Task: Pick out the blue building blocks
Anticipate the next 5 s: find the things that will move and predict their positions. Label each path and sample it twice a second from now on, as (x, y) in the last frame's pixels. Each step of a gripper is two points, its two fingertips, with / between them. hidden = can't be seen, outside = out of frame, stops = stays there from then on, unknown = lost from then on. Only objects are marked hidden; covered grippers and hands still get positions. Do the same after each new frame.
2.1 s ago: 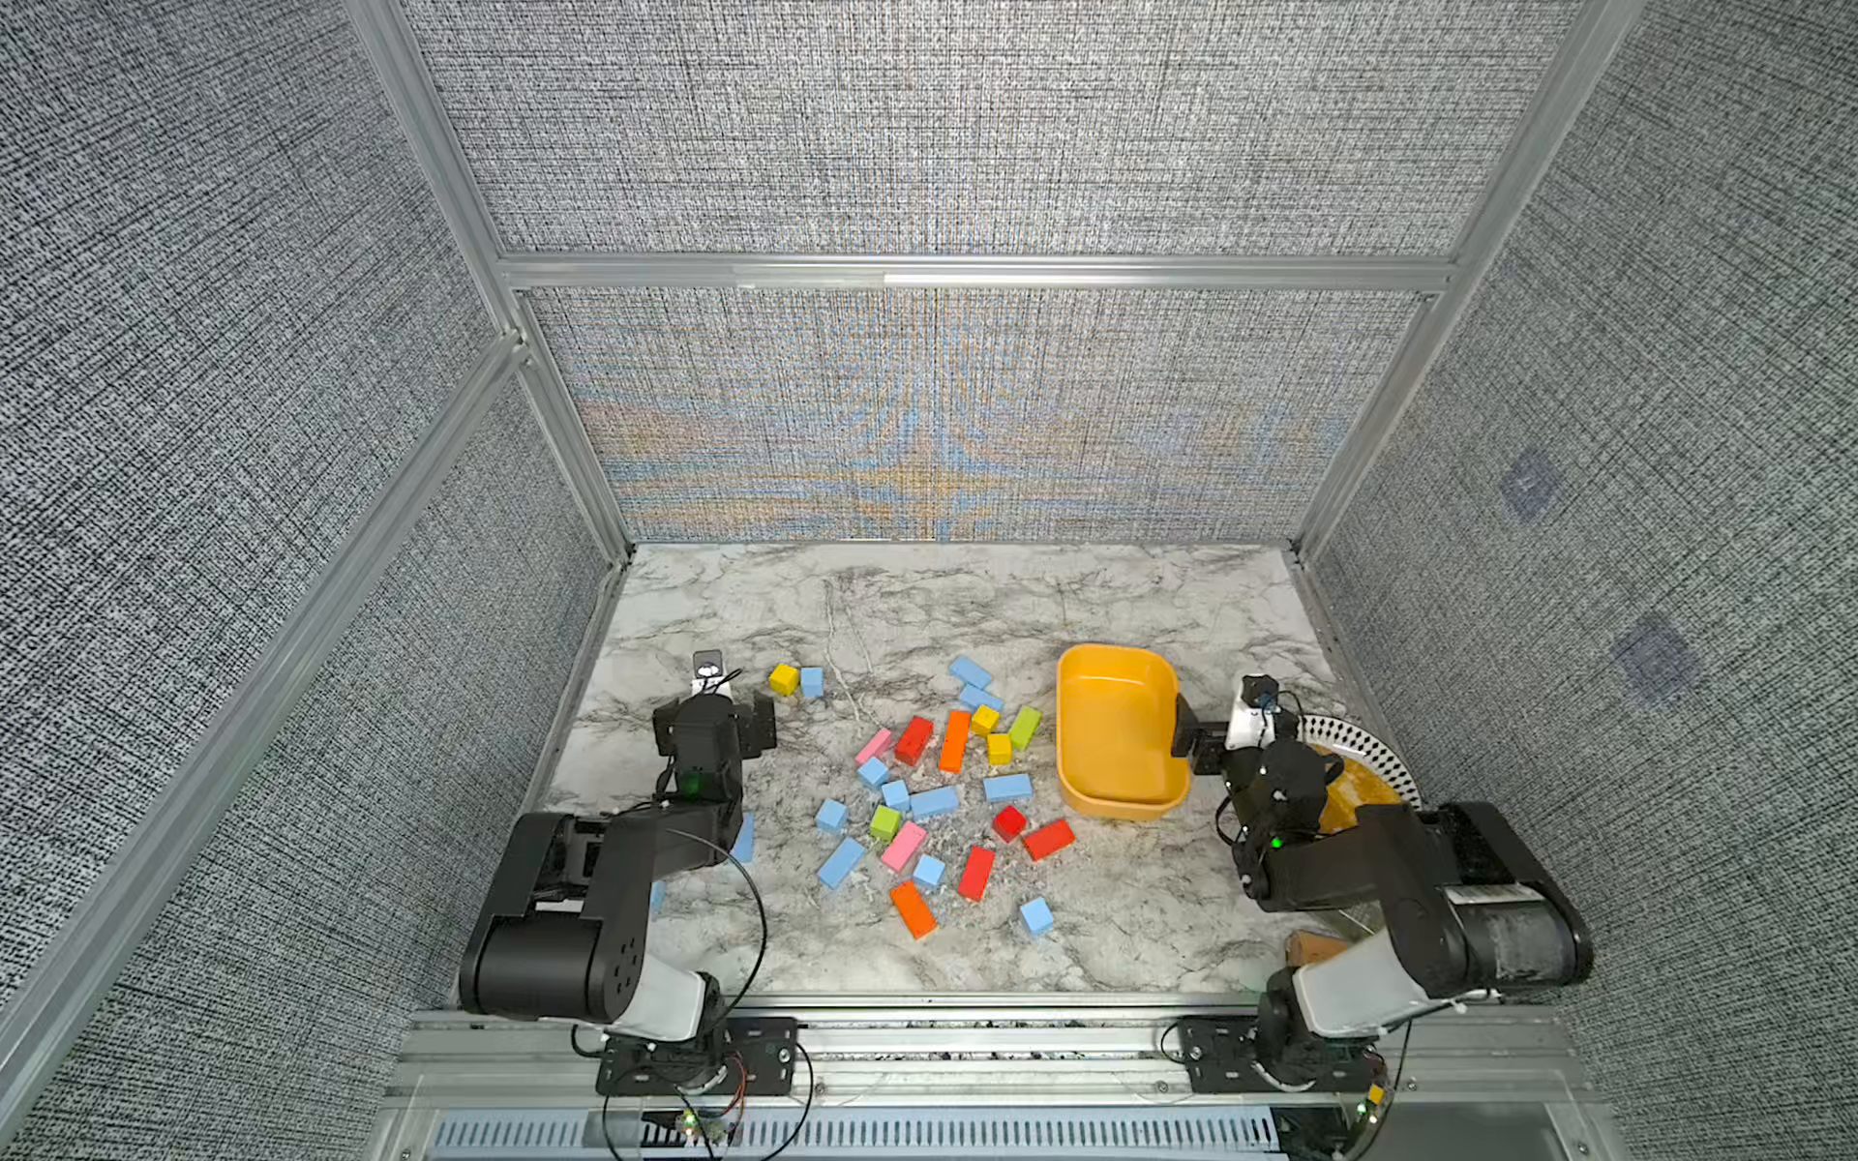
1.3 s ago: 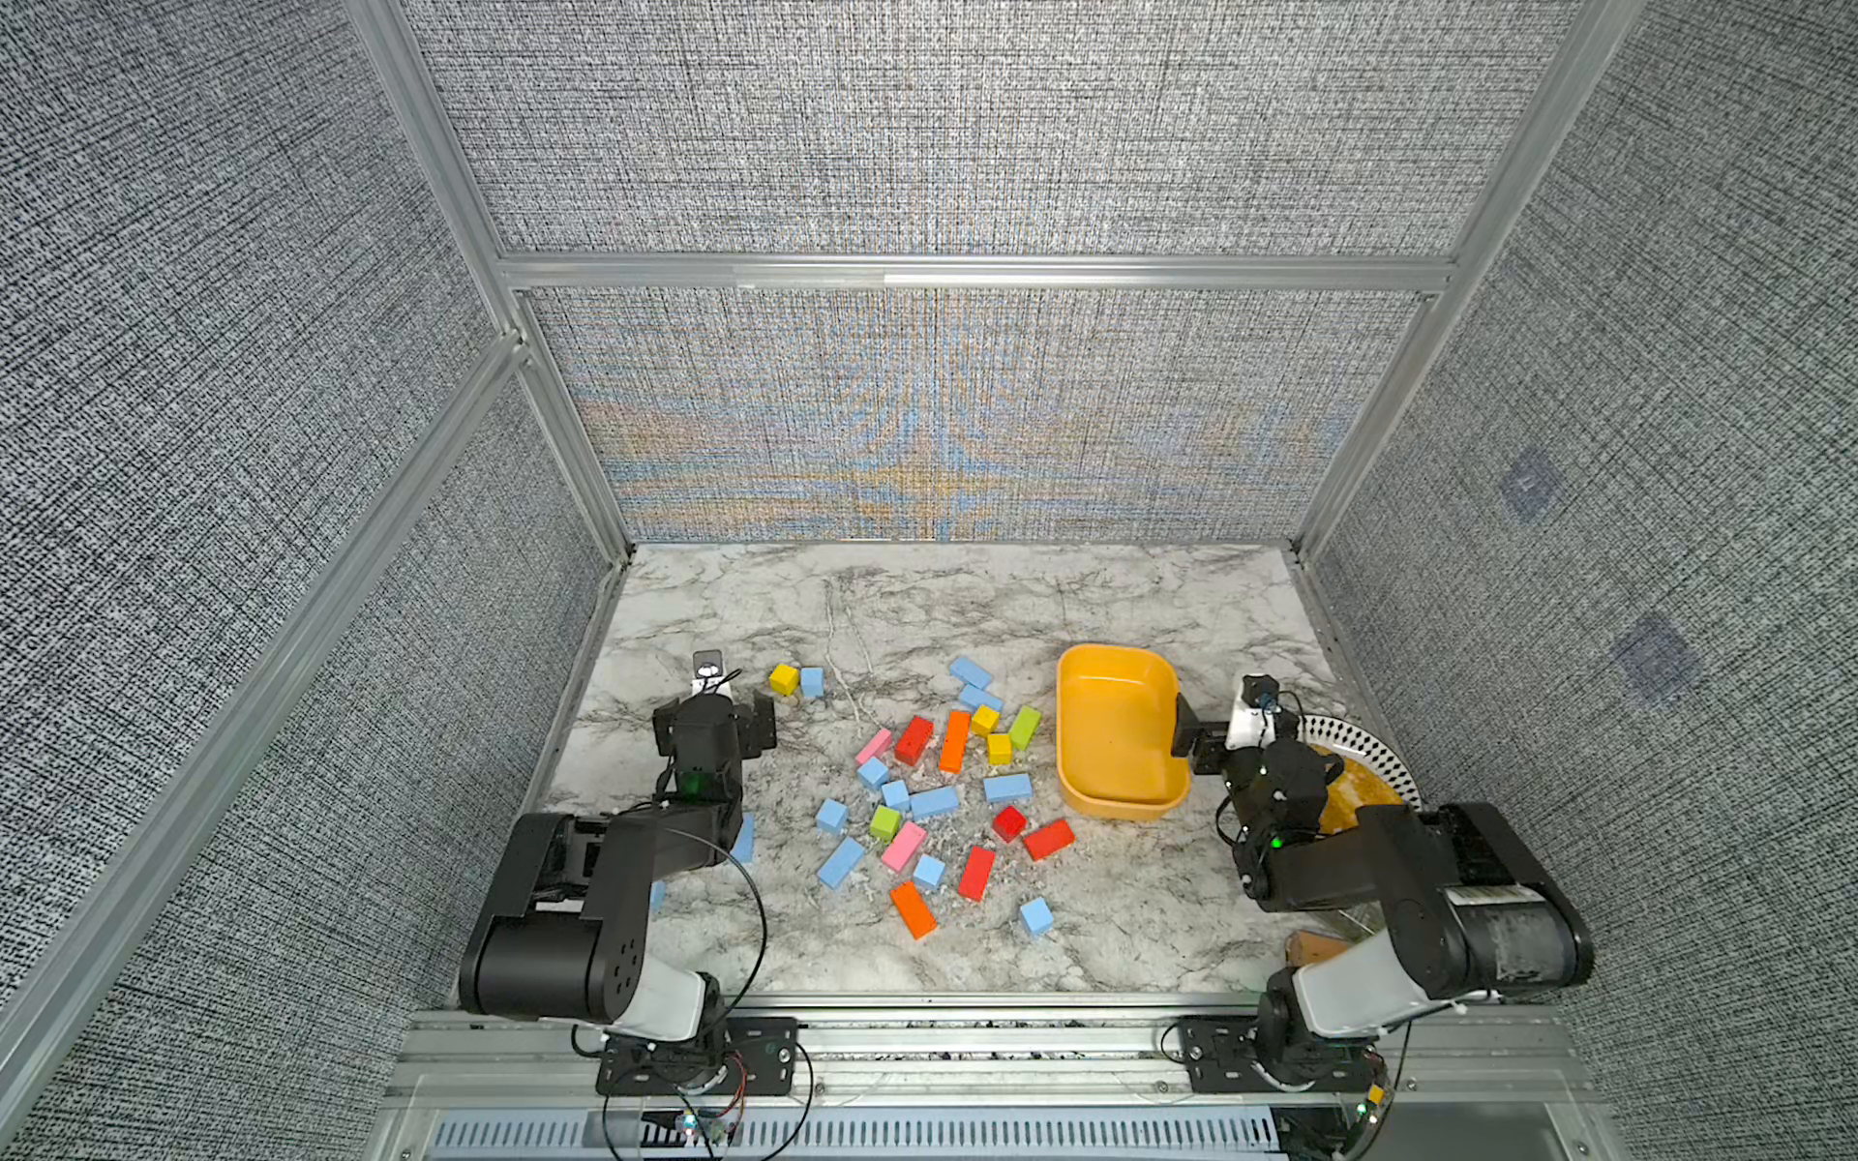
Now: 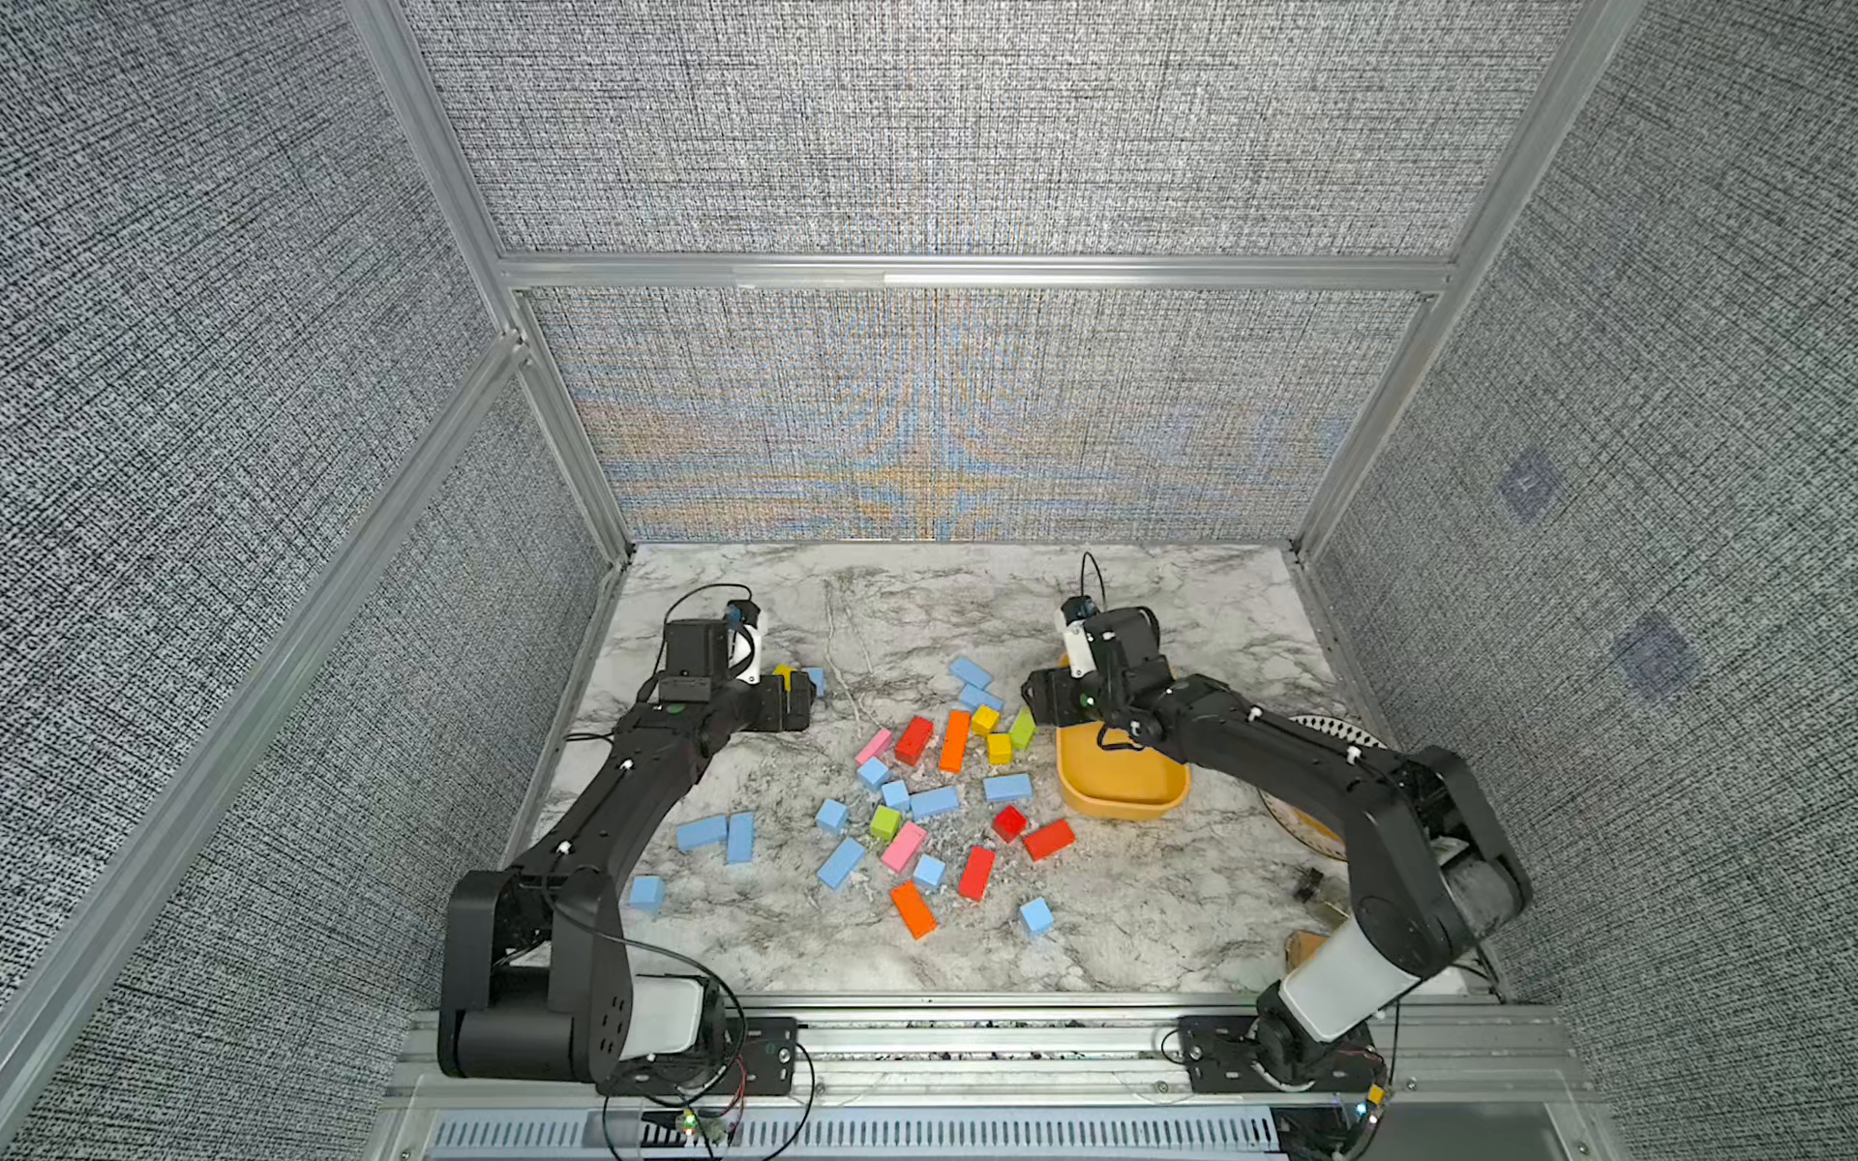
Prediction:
light blue rectangular block: (970, 670) (970, 670) (970, 670) (970, 670) hidden hidden hidden hidden hidden hidden (1089, 708)
robot's left gripper: (743, 688)/(812, 690) (747, 686)/(815, 689) (749, 688)/(817, 691) (739, 681)/(806, 684) (728, 687)/(794, 687) (736, 695)/(800, 693) (760, 703)/(819, 703) (801, 703)/(855, 708) stops
robot's right gripper: (1025, 689)/(1077, 681) (1050, 740)/(1098, 735) (1051, 716)/(1097, 709) (971, 661)/(1002, 650) (943, 663)/(972, 651) (953, 670)/(971, 663) (969, 645)/(987, 638) (1052, 635)/(1071, 632) (1081, 702)/(1100, 703) (1081, 689)/(1099, 691) (1075, 682)/(1100, 684)

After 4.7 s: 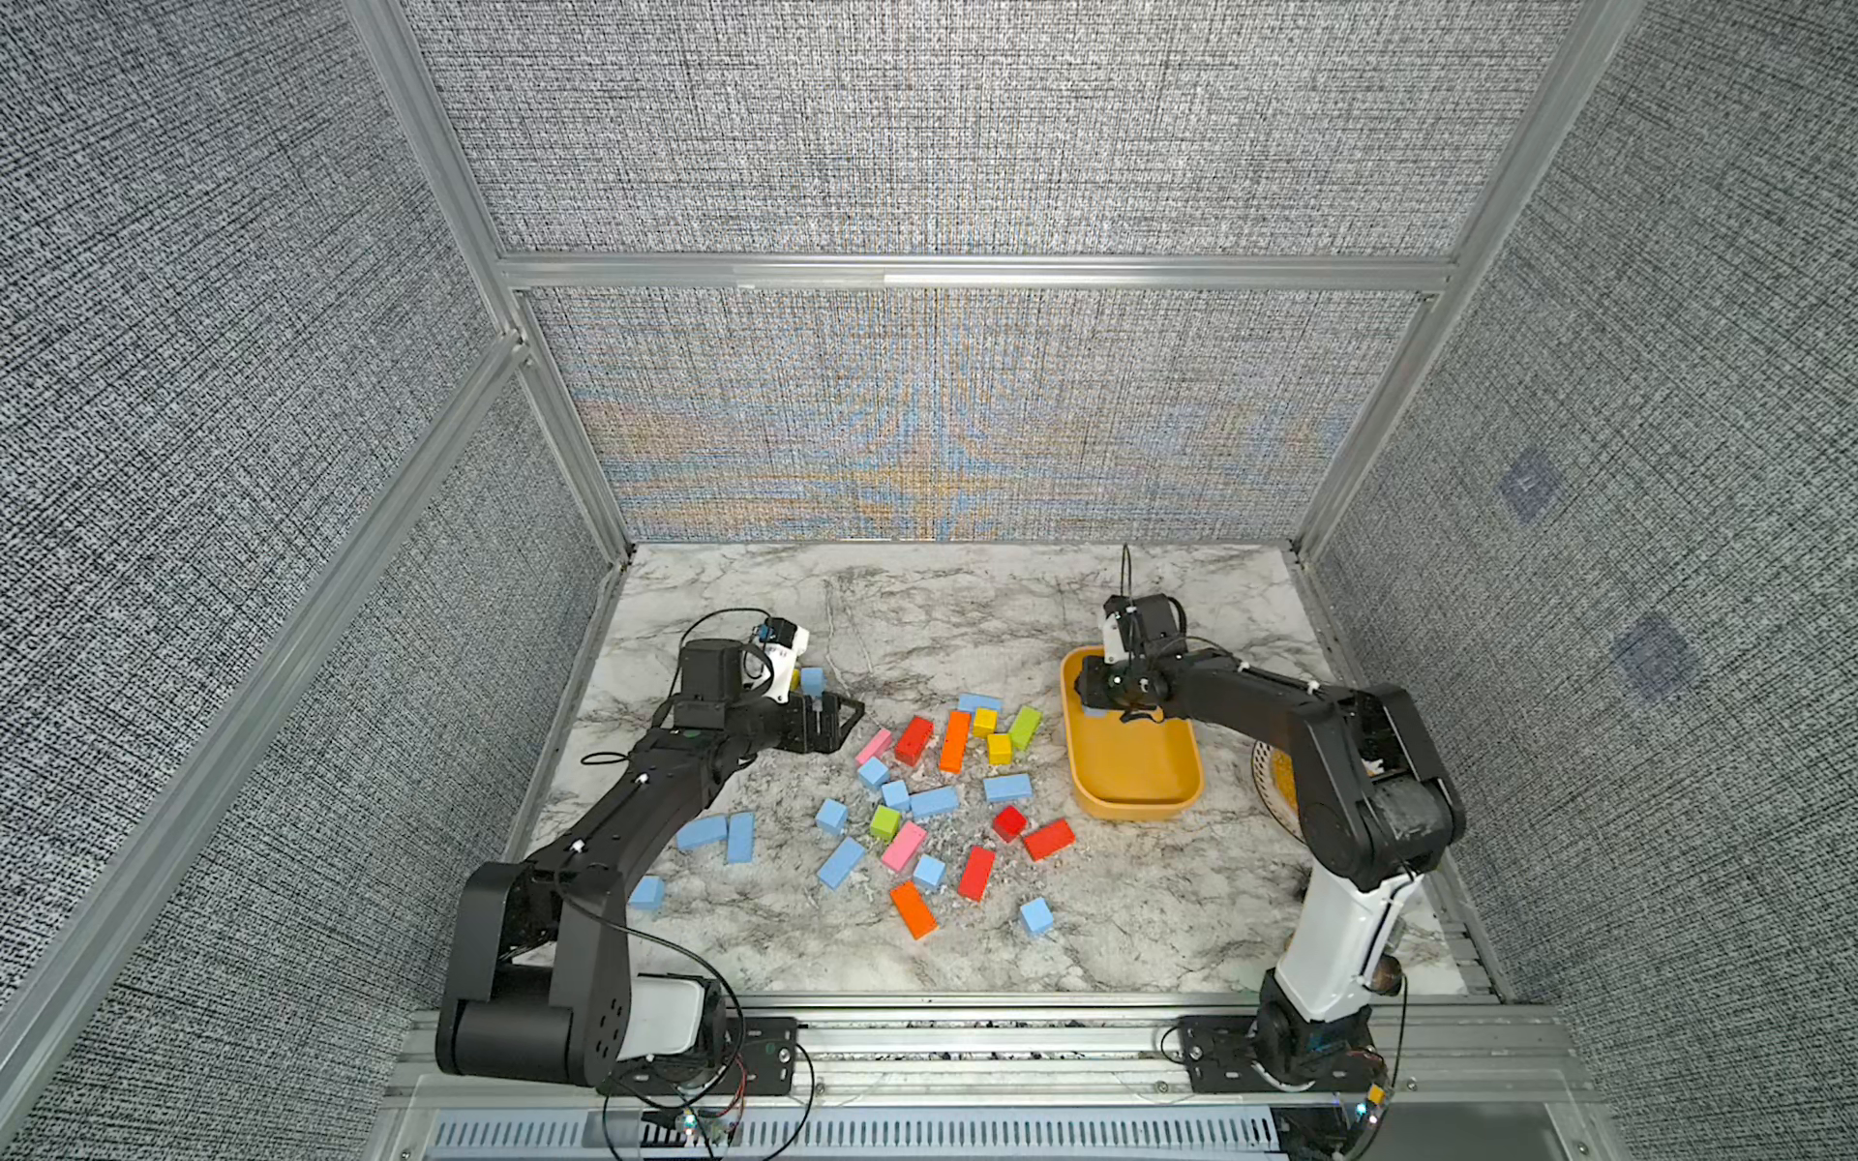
robot's left gripper: (805, 701)/(862, 709) (805, 700)/(862, 710) (789, 687)/(849, 698) (745, 685)/(810, 686) (740, 689)/(805, 689) (741, 690)/(806, 690) (744, 692)/(808, 693) (745, 693)/(809, 693) (748, 694)/(811, 695) (755, 698)/(817, 699) (806, 701)/(862, 710)
robot's right gripper: (1077, 685)/(1095, 687) (1075, 671)/(1107, 673) (998, 647)/(1030, 640) (928, 698)/(958, 685) (900, 702)/(931, 689) (964, 694)/(997, 679) (964, 707)/(999, 687) (977, 709)/(1003, 692) (984, 713)/(1015, 693) (990, 700)/(1005, 690) (1055, 669)/(1074, 664)

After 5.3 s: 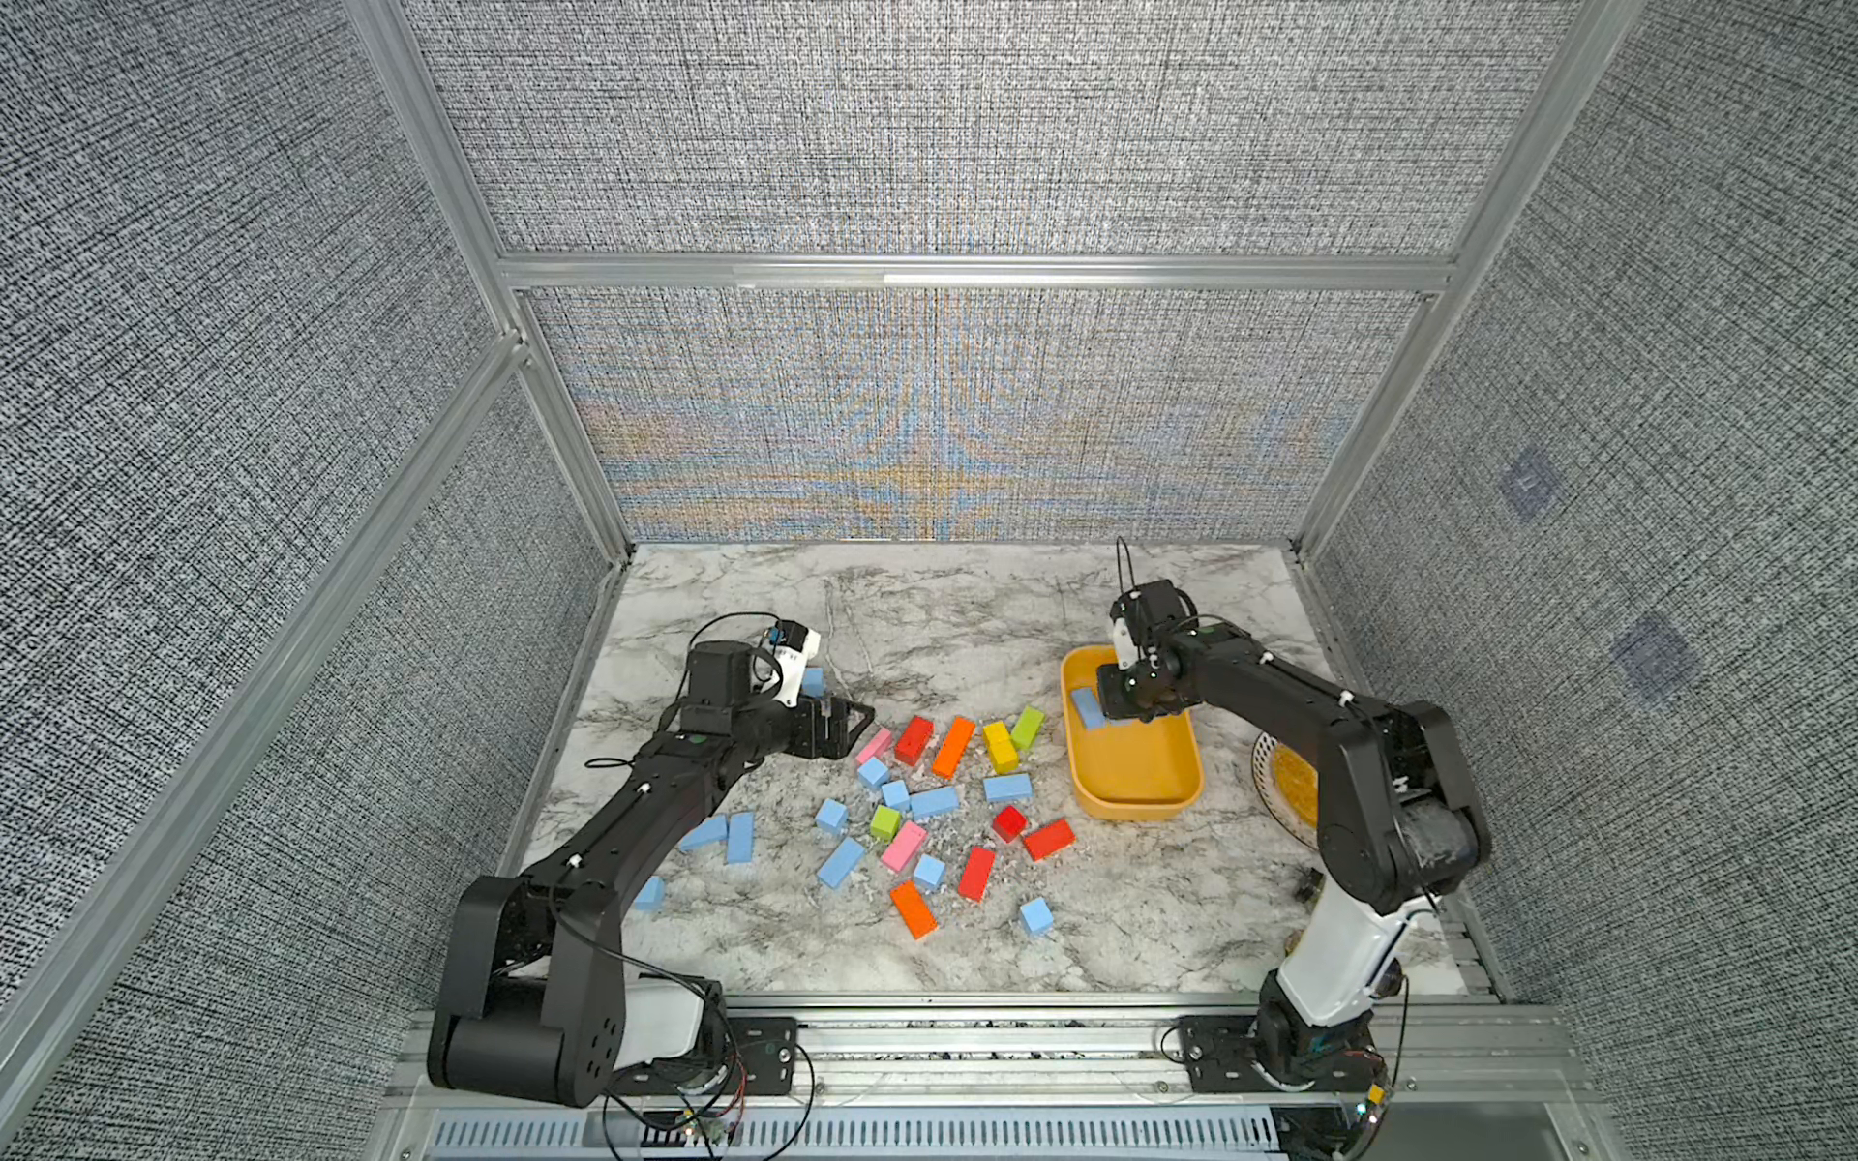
robot's left gripper: (816, 703)/(871, 714) (816, 700)/(871, 713) (816, 702)/(871, 714) (788, 690)/(850, 696) (743, 699)/(809, 694) (744, 697)/(809, 692) (726, 695)/(793, 686) (714, 696)/(782, 685) (687, 690)/(757, 674) stops
robot's right gripper: (1103, 703)/(1122, 702) (1101, 697)/(1120, 697) (1076, 691)/(1107, 689) (1028, 652)/(1063, 643) (915, 678)/(946, 662) (883, 704)/(915, 687) (876, 721)/(910, 703) (833, 704)/(865, 678) (809, 696)/(842, 672) (799, 685)/(830, 664) (810, 679)/(826, 669)

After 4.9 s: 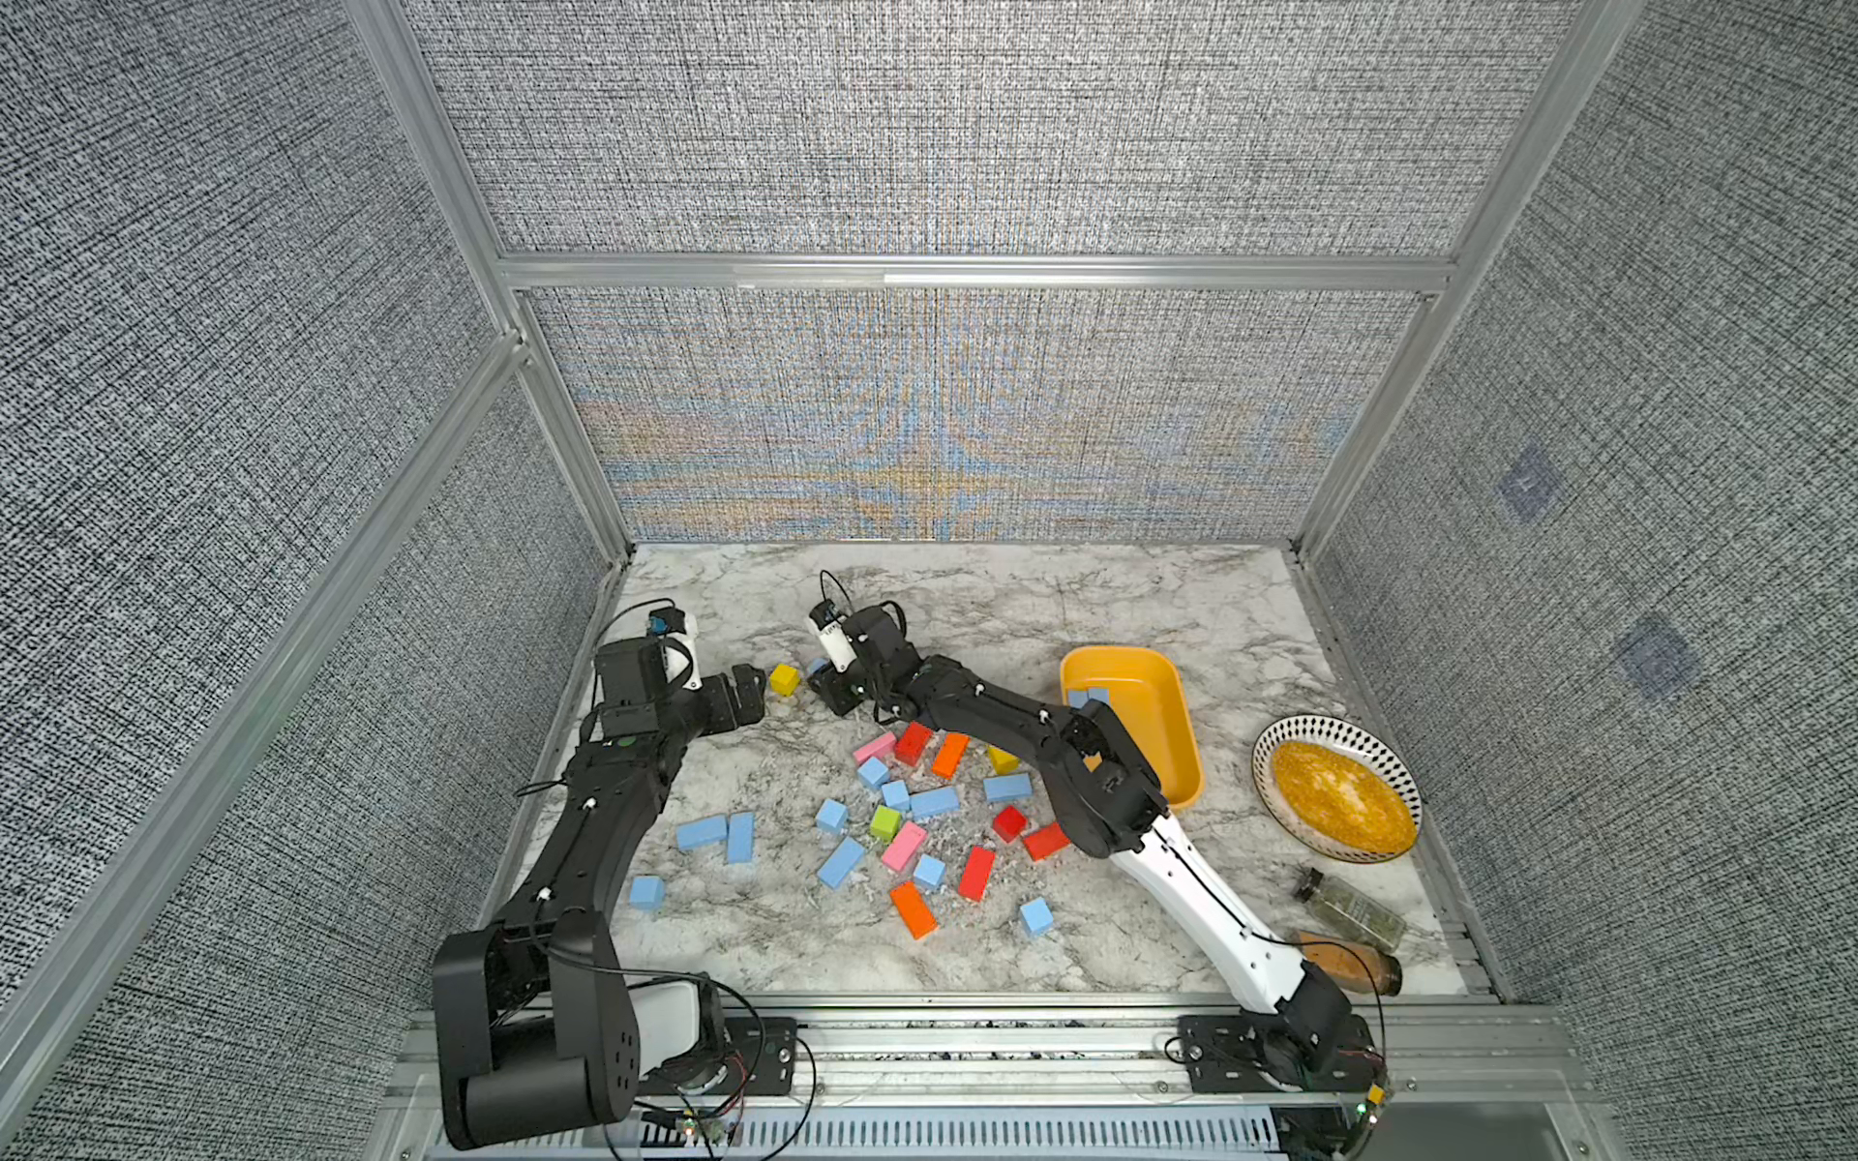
small light blue block: (816, 676) (824, 644) hidden hidden hidden (1126, 688) stops
long light blue block: (740, 836) (740, 836) (740, 836) (740, 836) (740, 836) (740, 836) hidden hidden hidden hidden (822, 775)
robot's left gripper: (693, 690)/(761, 676) (727, 686)/(788, 681) (816, 642)/(872, 652) (880, 657)/(933, 668) (871, 664)/(926, 680) (827, 695)/(872, 732) (752, 794)/(772, 863) (746, 806)/(750, 876) (746, 814)/(743, 870) (738, 822)/(737, 860) (812, 757)/(822, 799)
robot's right gripper: (808, 681)/(827, 668) (819, 652)/(835, 641) (962, 631)/(980, 624) (1111, 684)/(1131, 687) (1106, 679)/(1136, 684) (1029, 664)/(1064, 658) (935, 701)/(966, 685) (924, 714)/(955, 697) (926, 720)/(957, 703) (929, 721)/(960, 704) (888, 726)/(913, 712)

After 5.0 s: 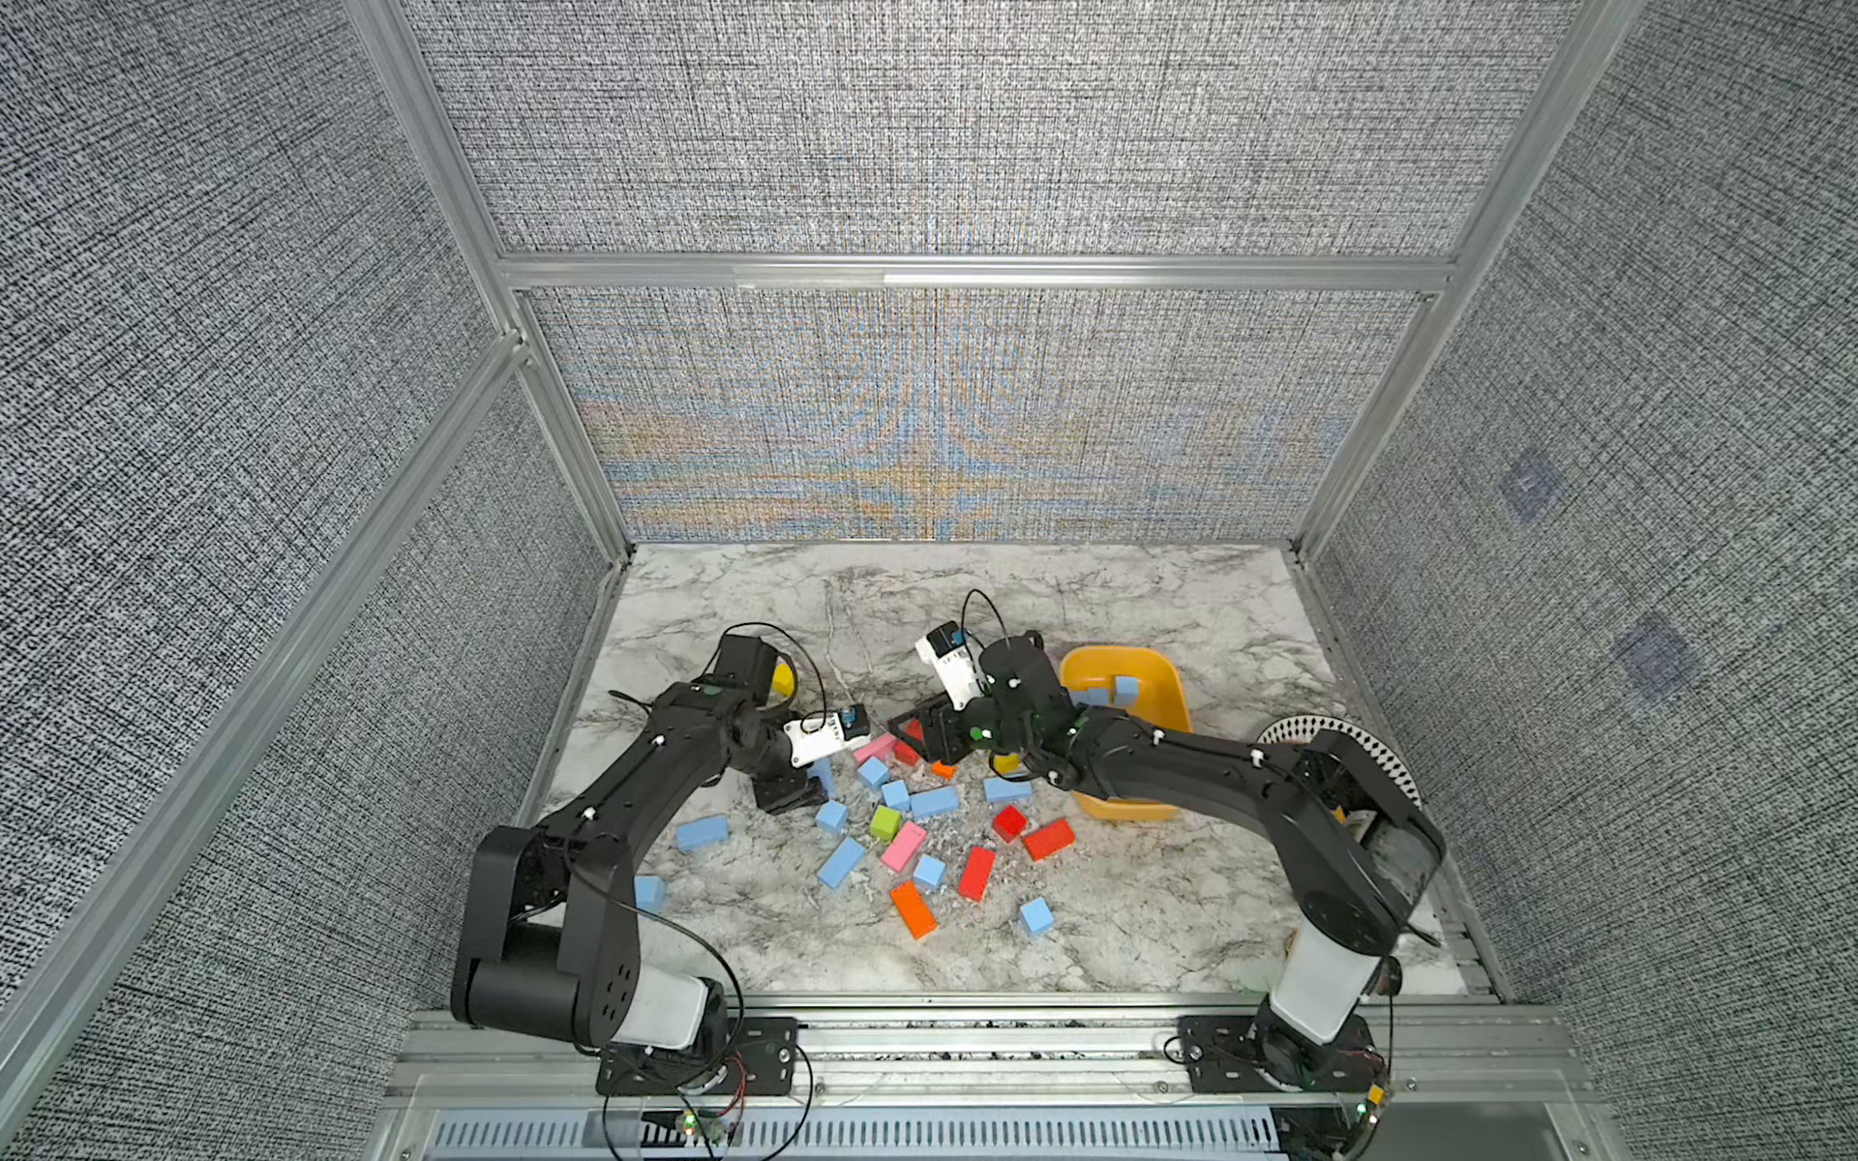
long light blue block: (822, 775) (835, 777) (849, 779) (862, 781) (862, 778) (862, 775) (897, 733) (932, 691) (988, 693) (1044, 695) (1089, 697)
robot's left gripper: (812, 757)/(822, 799) (846, 762)/(859, 804) (840, 770)/(853, 814) (851, 765)/(863, 810) (851, 764)/(863, 809) (852, 750)/(866, 803) (851, 738)/(878, 808) (839, 727)/(880, 783) (827, 723)/(875, 772) (827, 719)/(877, 764) (830, 711)/(882, 751)
robot's right gripper: (888, 726)/(913, 712) (845, 746)/(867, 739) (827, 754)/(849, 751) (842, 777)/(863, 774) (846, 788)/(858, 786) (854, 774)/(861, 773) (878, 738)/(884, 737) (931, 691)/(938, 691) (1000, 667)/(1007, 668) (1086, 682)/(1095, 685) (1076, 696)/(1085, 697)

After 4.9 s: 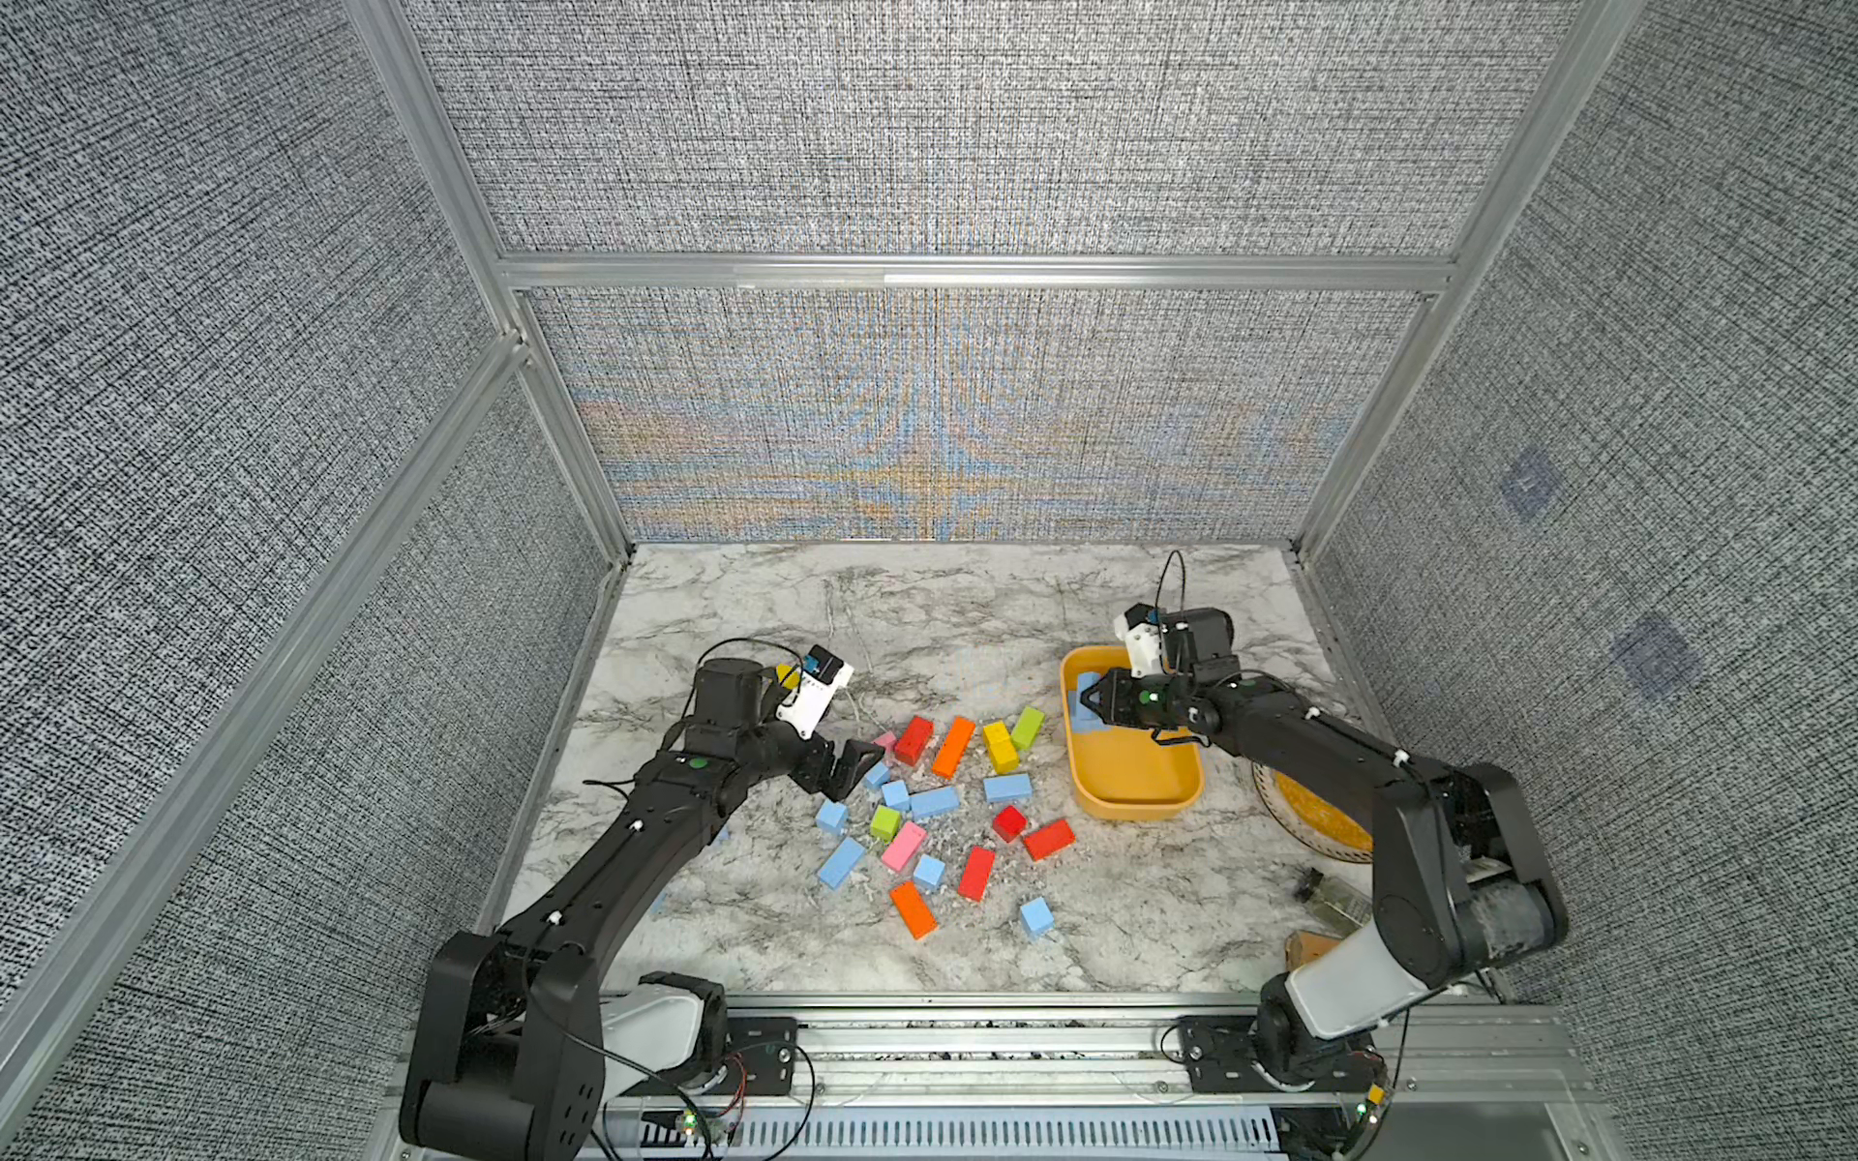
long light blue block: (1089, 697) hidden (1121, 723) (1123, 723) hidden hidden hidden hidden (1124, 723) stops
robot's left gripper: (829, 711)/(881, 751) (831, 714)/(882, 753) (834, 715)/(884, 756) (835, 715)/(884, 757) (824, 703)/(876, 745) (721, 706)/(780, 754) (673, 791)/(717, 855) (683, 822)/(705, 895) (694, 805)/(704, 864) (714, 801)/(721, 843) (713, 814)/(716, 832)
robot's right gripper: (1081, 697)/(1090, 699) (1092, 697)/(1103, 698) (1115, 727)/(1125, 729) (1114, 714)/(1142, 716) (1067, 704)/(1097, 699) (904, 697)/(930, 682) (846, 727)/(869, 707) (848, 744)/(869, 724) (863, 757)/(885, 738) (875, 758)/(898, 739) (886, 753)/(909, 734)

